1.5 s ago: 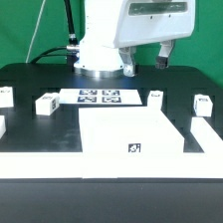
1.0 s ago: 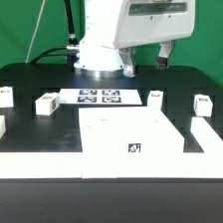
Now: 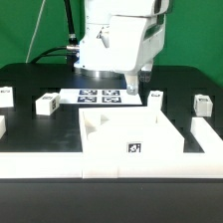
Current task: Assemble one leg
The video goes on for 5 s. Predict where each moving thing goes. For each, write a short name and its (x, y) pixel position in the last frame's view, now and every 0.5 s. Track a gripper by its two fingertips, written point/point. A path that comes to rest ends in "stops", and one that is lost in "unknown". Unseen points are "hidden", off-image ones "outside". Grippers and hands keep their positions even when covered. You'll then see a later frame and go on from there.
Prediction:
white square tabletop: (128, 130) (128, 130) (128, 130) (128, 130) (128, 130) (128, 130) (126, 131) (132, 132) (144, 134) (157, 135) (157, 135)
gripper: (134, 92)/(144, 82) (134, 92)/(145, 82) (140, 98)/(137, 87) (134, 100)/(129, 89) (124, 117)/(119, 105) (120, 120)/(117, 109) (118, 116)/(118, 114) (118, 116)/(118, 114) (132, 119)/(131, 118) (148, 122)/(148, 121) (149, 125)/(146, 118)

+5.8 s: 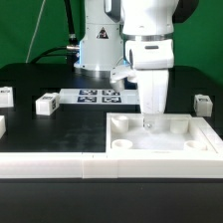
gripper: (149, 128)/(145, 115) (160, 105)/(161, 96) (156, 105)/(164, 96) (168, 99)/(194, 93) (188, 96)/(221, 93) (187, 96)/(220, 94) (190, 96)/(221, 96) (189, 99)/(220, 99) (186, 102)/(216, 103) (189, 104)/(213, 104) (194, 104)/(207, 104)

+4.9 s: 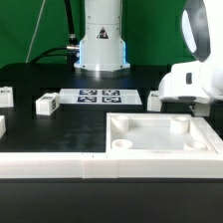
white table leg with tags: (200, 106) (198, 95) (199, 76) (200, 84) (183, 70) (186, 79) (169, 79) (178, 86) (193, 93) (198, 101) (201, 110)
gripper: (194, 104)/(207, 104) (193, 100)/(206, 101) (192, 72)/(206, 72) (194, 80)/(209, 80) (176, 69)/(192, 68) (176, 76)/(191, 74) (161, 74)/(176, 73) (168, 78)/(183, 77) (186, 88)/(203, 86) (187, 90)/(204, 88) (189, 102)/(207, 100)

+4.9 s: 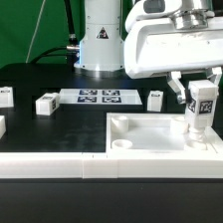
white table leg with tags: (201, 108) (200, 115) (200, 120) (199, 122) stops
gripper: (190, 100)/(208, 98) (189, 107)/(207, 105) (189, 115)/(206, 113) (188, 115)/(206, 113) (178, 117)/(215, 113) (178, 114)/(217, 110) (181, 104)/(220, 99) (177, 109)/(217, 102) (184, 107)/(219, 100) (192, 105)/(210, 102) (191, 105)/(212, 104)

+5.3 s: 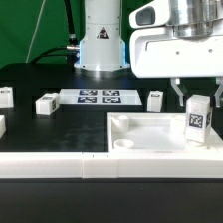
gripper: (192, 105)/(212, 105) (197, 104)/(211, 107) (190, 104)/(218, 110) (178, 110)/(221, 109) (176, 114)/(217, 106) (183, 113)/(209, 107) (187, 112)/(206, 109) (189, 110)/(207, 112) (195, 109)/(209, 113) (192, 107)/(213, 113) (174, 112)/(218, 113)

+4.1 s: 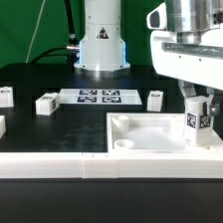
gripper: (196, 109)/(208, 113) (189, 107)/(215, 112) (175, 112)/(220, 112) (179, 115)/(221, 111) (182, 116)/(216, 111) (190, 114)/(209, 112) (191, 112)/(210, 114) (193, 112)/(207, 116) (188, 110)/(215, 117) (180, 112)/outside (181, 116)/outside

